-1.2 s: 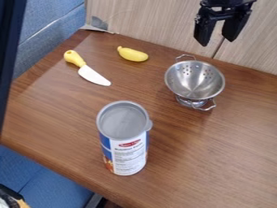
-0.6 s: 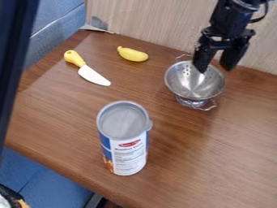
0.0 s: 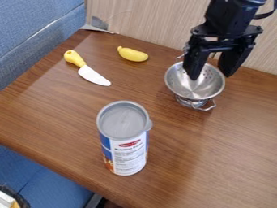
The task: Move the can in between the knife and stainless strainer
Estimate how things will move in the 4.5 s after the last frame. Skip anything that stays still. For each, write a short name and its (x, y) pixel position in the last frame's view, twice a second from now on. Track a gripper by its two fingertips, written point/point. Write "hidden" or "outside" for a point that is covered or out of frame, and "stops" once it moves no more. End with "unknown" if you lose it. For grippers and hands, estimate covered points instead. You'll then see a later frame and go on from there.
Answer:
blue and white can with gray lid: (124, 137) (124, 137) (124, 137) (124, 137) (126, 129) (128, 114) (128, 97) (128, 85) (127, 77) (126, 70)
black robot gripper: (193, 79)/(227, 76) (163, 118)/(204, 115) (135, 161)/(180, 160) (118, 171)/(162, 170) (119, 162)/(161, 159) (124, 146)/(160, 142) (128, 128)/(158, 123) (131, 112)/(159, 107) (135, 100)/(161, 93) (138, 90)/(163, 83)

